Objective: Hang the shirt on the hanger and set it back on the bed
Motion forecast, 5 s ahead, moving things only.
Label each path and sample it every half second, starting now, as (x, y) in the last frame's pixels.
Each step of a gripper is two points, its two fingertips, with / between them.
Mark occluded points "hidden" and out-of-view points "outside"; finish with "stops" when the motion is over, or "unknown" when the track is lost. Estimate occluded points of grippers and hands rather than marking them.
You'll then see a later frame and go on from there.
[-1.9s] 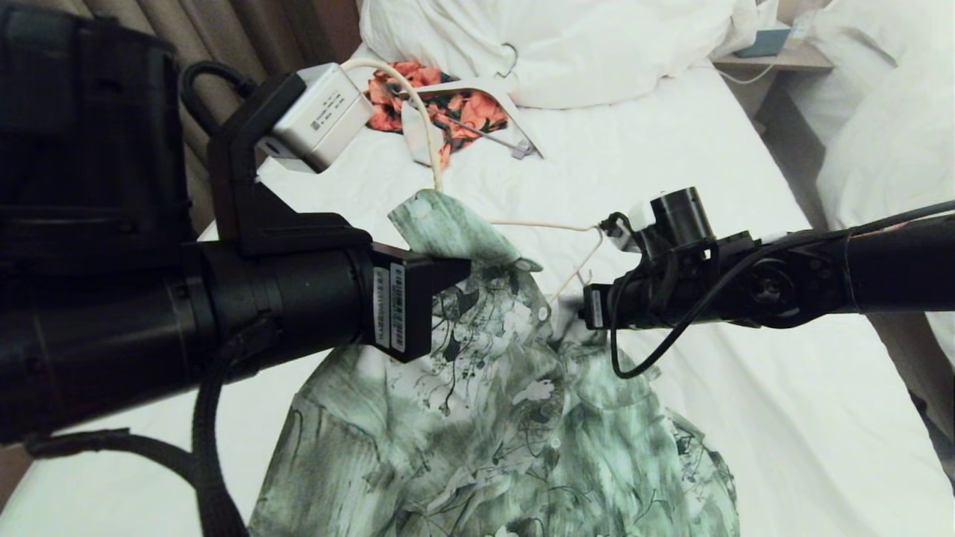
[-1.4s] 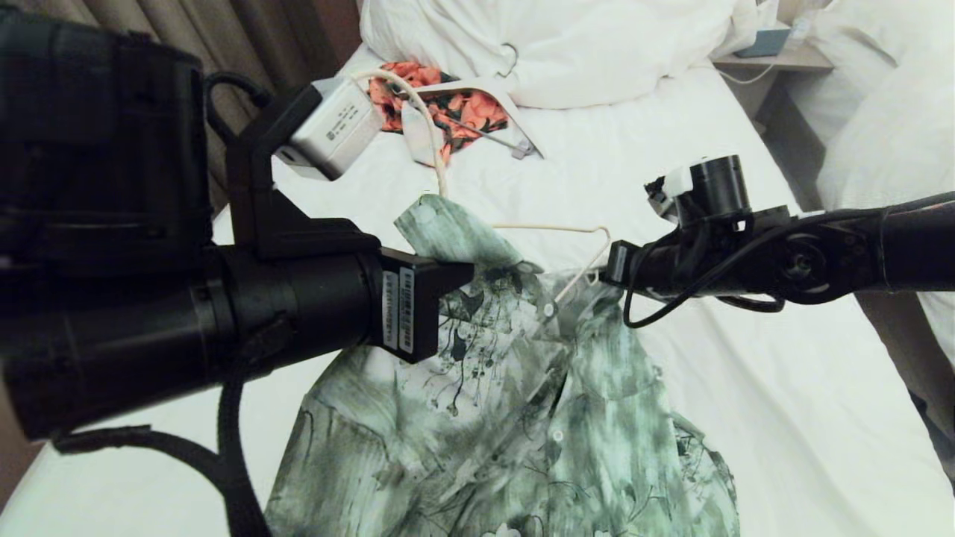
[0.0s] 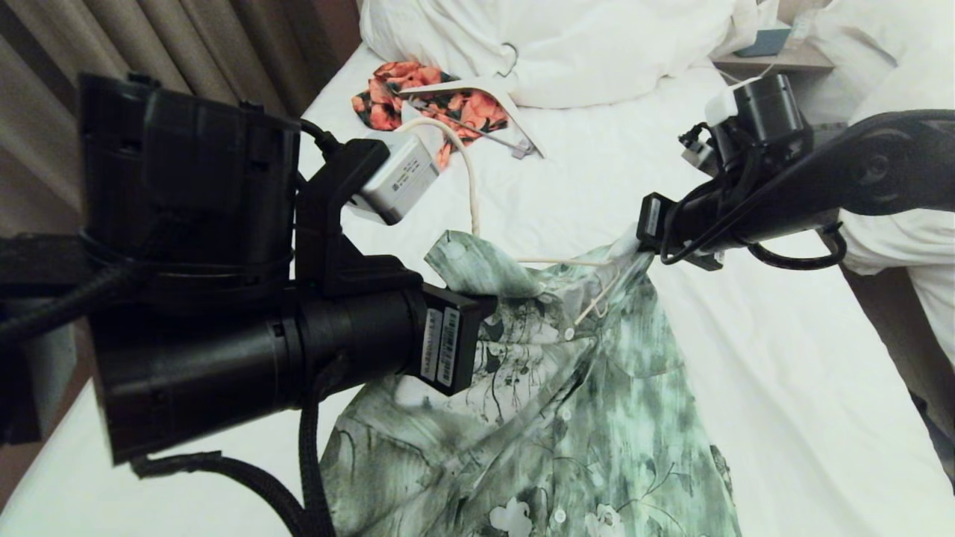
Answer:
green floral shirt: (525, 410) (527, 402) (529, 393) (539, 368) (555, 336) (559, 325) (560, 313) (562, 320) (582, 358) (631, 384) (641, 385)
cream wire hanger: (483, 291) (484, 289) (485, 287) (498, 266) (516, 231) (515, 207) (510, 183) (518, 189) (570, 243) (621, 297) (628, 299)
robot's left gripper: (485, 304)/(490, 306) (480, 299)/(486, 302) (491, 305)/(496, 308) (511, 319)/(518, 322) (532, 253)/(539, 255) (535, 204)/(542, 205) (526, 196)/(533, 196) (518, 186)/(525, 186) (577, 245)/(584, 246) (626, 310)/(634, 312) (633, 315)/(642, 318)
robot's right gripper: (633, 250)/(634, 251) (629, 227)/(630, 227) (588, 204)/(590, 205) (570, 160)/(572, 160) (559, 195)/(561, 195) (573, 226)/(575, 226) (563, 234)/(609, 233) (649, 212)/(716, 224) (697, 93)/(698, 94) (701, 160)/(732, 165) (606, 166)/(690, 164)

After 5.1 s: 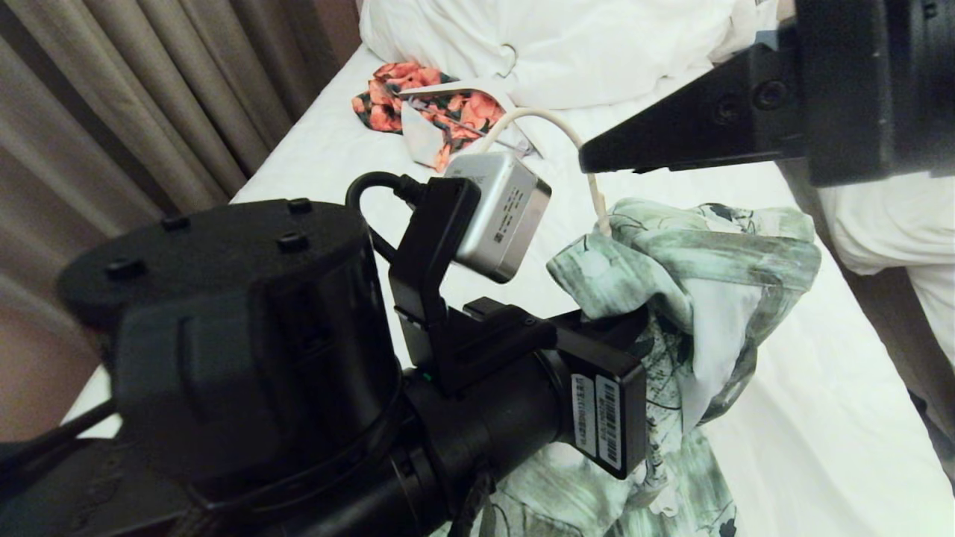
green floral shirt: (642, 385) (641, 386) (639, 387) (640, 388) (649, 380) (621, 380) (619, 370) (619, 362) (608, 359) (598, 340) (589, 313)
cream wire hanger: (628, 298) (625, 294) (622, 290) (620, 285) (624, 272) (625, 248) (624, 225) (621, 211) (614, 207) (608, 171) (603, 121)
robot's left gripper: (633, 314)/(641, 317) (627, 300)/(636, 302) (624, 297)/(632, 300) (622, 301)/(630, 304) (577, 293)/(662, 324) (516, 248)/(626, 283) (462, 194)/(546, 209) (391, 112)/(392, 112) (310, 124)/(311, 124) (266, 121)/(268, 121) (266, 121)/(267, 121)
robot's right gripper: (585, 162)/(675, 160) (498, 178)/(579, 173) (531, 183)/(537, 183) (534, 182)/(541, 182) (547, 171)/(553, 170) (600, 142)/(605, 142) (623, 125)/(627, 125) (605, 129)/(609, 129) (603, 119)/(607, 119) (599, 84)/(603, 84) (600, 13)/(604, 13)

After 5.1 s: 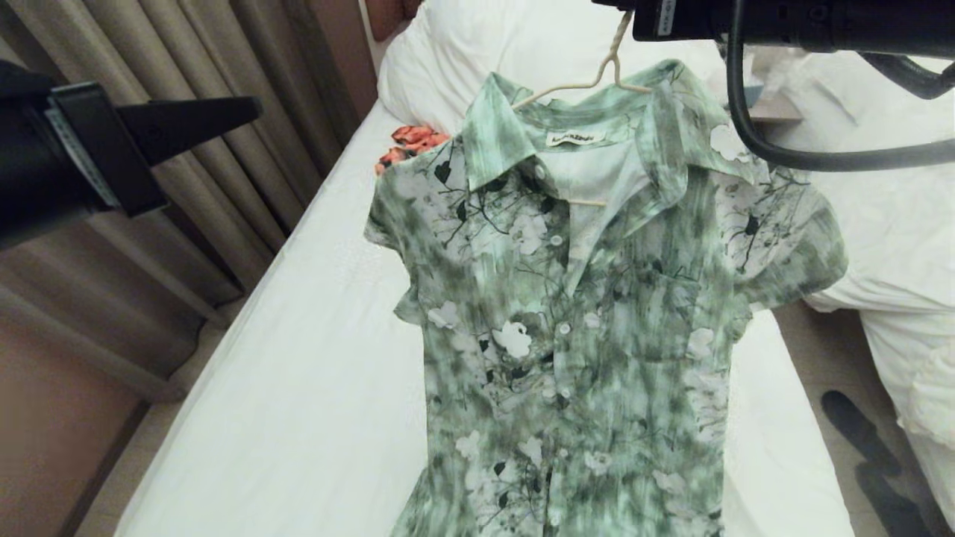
green floral shirt: (586, 306) (574, 291) (560, 274) (533, 239) (545, 241) (556, 243) (558, 251) (556, 262) (555, 270) (553, 276) (545, 284)
cream wire hanger: (601, 107) (595, 98) (589, 86) (587, 60) (594, 60) (601, 60) (593, 73) (578, 93) (569, 106) (558, 116) (533, 127)
robot's left gripper: (264, 120)/(266, 121) (262, 119)/(263, 119) (263, 119)/(264, 119) (262, 119)/(264, 119) (263, 119)/(265, 119) (283, 133)/(285, 133) (304, 131)/(305, 131) (402, 114)/(404, 114) (470, 188)/(499, 189) (458, 196)/(532, 195) (438, 189)/(526, 184)
robot's right gripper: outside outside outside outside outside outside outside outside outside (543, 2)/(547, 2) (515, 21)/(519, 21)

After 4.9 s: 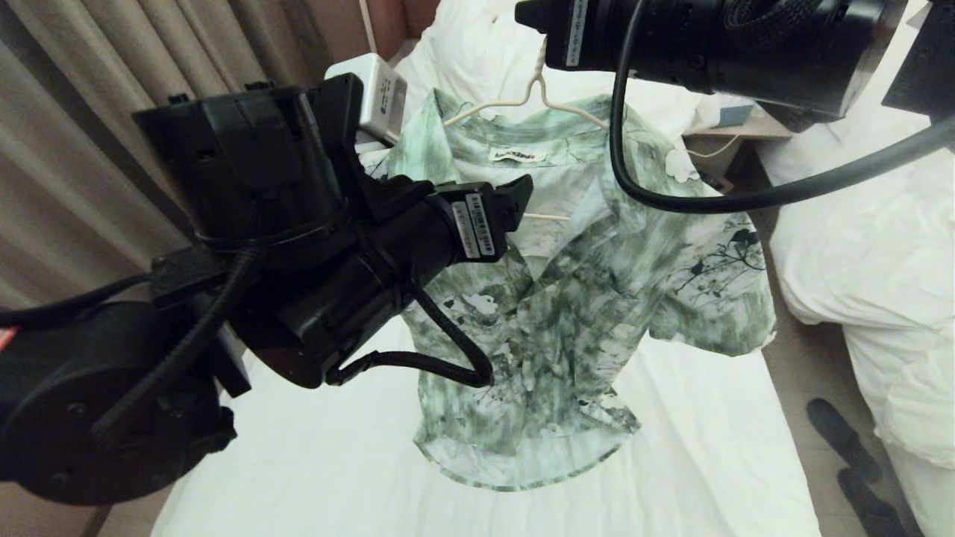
green floral shirt: (545, 283) (546, 287) (544, 285) (543, 272) (546, 268) (561, 280) (582, 306) (557, 345) (544, 393) stops
cream wire hanger: (534, 125) (529, 133) (546, 125) (570, 116) (569, 118) (567, 125) (561, 131) (532, 141) (518, 182) (574, 321) (569, 382)
robot's left gripper: (445, 192)/(531, 189) (447, 182)/(494, 179) (440, 169)/(441, 169) (346, 136)/(347, 136) (338, 159)/(339, 159) (330, 166)/(360, 166) (307, 155)/(351, 155) (281, 131)/(283, 131) (272, 127)/(273, 127) (259, 108)/(261, 108) (258, 105)/(259, 105)
robot's right gripper: (521, 15)/(525, 16) (510, 28)/(514, 29) (531, 17)/(535, 17) (593, 14)/(596, 15) (595, 23)/(598, 23) (588, 34)/(591, 34) (578, 53)/(581, 53) (563, 75)/(565, 76) (556, 122)/(558, 124) (571, 263)/(573, 263) (571, 324)/(581, 325)

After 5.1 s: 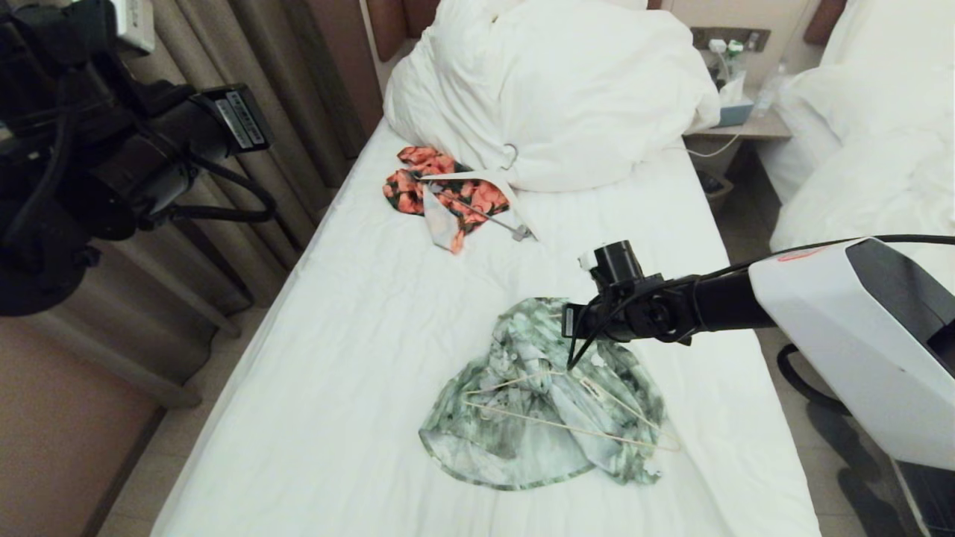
robot's left gripper: (258, 105)/(259, 105) (246, 106)/(248, 106) (228, 138)/(229, 138) (62, 224)/(64, 224) outside outside/(0, 504) outside outside outside outside outside
robot's right gripper: (568, 327)/(584, 328) (580, 352)/(615, 353) (672, 361)/(673, 361) (905, 350)/(907, 350) outside outside outside outside stops

